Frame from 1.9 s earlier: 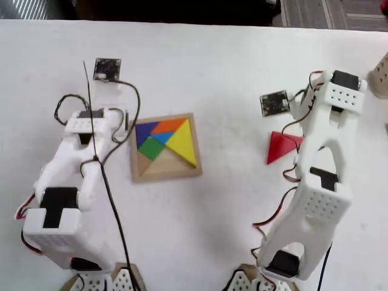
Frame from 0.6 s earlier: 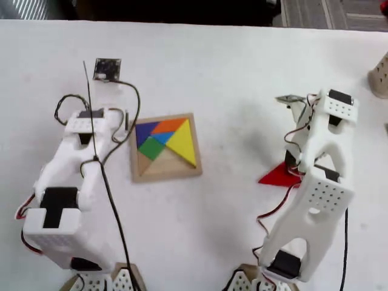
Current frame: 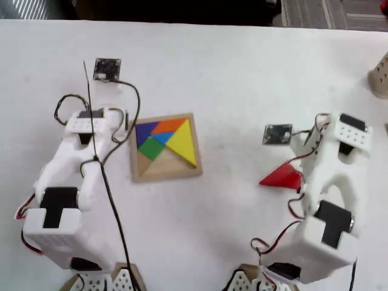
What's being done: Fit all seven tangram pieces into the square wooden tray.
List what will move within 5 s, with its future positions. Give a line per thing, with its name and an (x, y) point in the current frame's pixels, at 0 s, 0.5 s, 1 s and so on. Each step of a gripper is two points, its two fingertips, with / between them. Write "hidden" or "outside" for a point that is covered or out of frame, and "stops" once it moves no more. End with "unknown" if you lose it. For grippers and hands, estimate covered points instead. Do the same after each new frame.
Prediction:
red triangle tangram piece: (286, 176) (286, 176) (286, 176) (286, 176) (286, 176) (287, 176) (289, 174) (293, 173) stops
right gripper: (302, 187)/(308, 167) (294, 187)/(298, 166) (285, 188)/(289, 165) (281, 189)/(286, 165) (281, 188)/(287, 165) (282, 187)/(289, 164) (283, 186)/(292, 163) (299, 182)/(303, 161) (300, 183)/(305, 163) (297, 183)/(303, 163) (295, 182)/(301, 161)

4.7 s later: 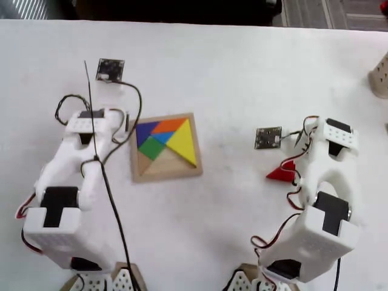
red triangle tangram piece: (293, 173) (294, 172) (294, 171) (296, 172) (307, 179) (311, 182) (311, 182) (311, 182) (311, 182) (311, 181) (313, 187)
right gripper: (296, 182)/(302, 162) (295, 181)/(301, 161) (294, 179)/(300, 160) (293, 177)/(301, 159) (293, 173)/(310, 159) (295, 176)/(316, 162) (298, 183)/(319, 167) (301, 189)/(322, 170) (301, 189)/(323, 170) (302, 188)/(323, 170) (303, 185)/(326, 170)

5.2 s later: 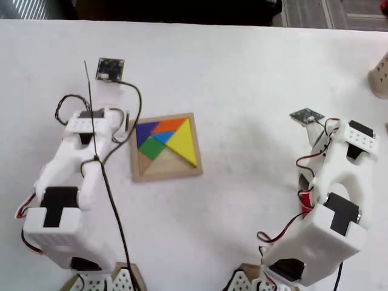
red triangle tangram piece: (314, 192) (310, 194) (306, 195) (306, 195) (306, 199) (308, 199) (309, 199) (318, 192) (316, 190) (318, 190) (320, 190)
right gripper: (303, 183)/(327, 171) (300, 186)/(325, 180) (297, 189)/(323, 189) (297, 190)/(323, 190) (297, 197)/(323, 198) (296, 200)/(323, 200) (295, 203)/(324, 202) (307, 202)/(333, 203) (311, 196)/(336, 198) (311, 195)/(337, 196) (312, 194)/(337, 194)

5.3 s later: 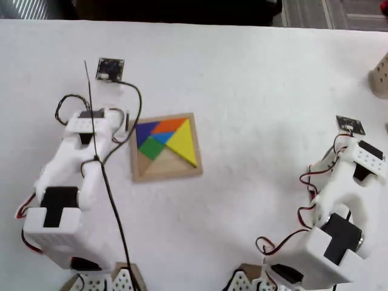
red triangle tangram piece: (320, 190) (320, 189) (317, 184) (307, 177) (301, 182) (298, 179) (293, 176) (290, 175) (290, 175) (291, 175) (294, 176)
right gripper: (313, 193)/(338, 193) (314, 190)/(339, 190) (312, 184)/(337, 184) (312, 183)/(336, 183) (304, 189)/(330, 185) (299, 182)/(325, 180) (295, 181)/(320, 178) (290, 179)/(316, 176) (288, 174)/(315, 172) (281, 173)/(311, 171) (280, 176)/(310, 173)

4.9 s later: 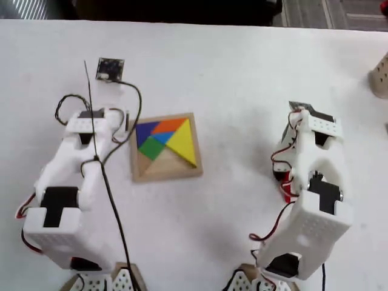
red triangle tangram piece: (293, 176) (296, 175) (289, 175) (259, 165) (194, 157) (184, 159) (175, 161) (169, 162) (169, 162) (169, 162) (172, 165)
left gripper: (113, 147)/(104, 147) (113, 147)/(104, 147) (111, 148)/(103, 148) (100, 153)/(91, 153) (77, 152)/(68, 155) (73, 150)/(65, 153) (70, 148)/(62, 152) (72, 147)/(64, 150) (98, 151)/(90, 152) (147, 164)/(140, 162) (157, 169)/(150, 165)
right gripper: (279, 176)/(309, 173) (286, 175)/(312, 172) (278, 174)/(304, 171) (246, 165)/(271, 158) (187, 168)/(207, 152) (189, 163)/(209, 148) (191, 158)/(211, 144) (211, 159)/(233, 148) (250, 174)/(274, 168) (274, 196)/(297, 195) (279, 199)/(302, 199)

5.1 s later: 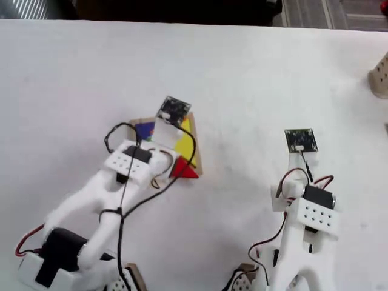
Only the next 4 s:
left gripper: (158, 169)/(150, 165) (170, 179)/(163, 173) (175, 182)/(169, 176) (172, 175)/(166, 169) (151, 170)/(144, 166) (116, 172)/(108, 171) (102, 177)/(94, 177) (104, 187)/(95, 187) (105, 198)/(97, 196)
right gripper: (279, 199)/(302, 199) (276, 199)/(299, 199) (276, 199)/(299, 199) (276, 199)/(299, 199) (275, 199)/(298, 199) (262, 199)/(283, 195) (244, 201)/(263, 194) (241, 206)/(259, 199) (239, 210)/(255, 204)

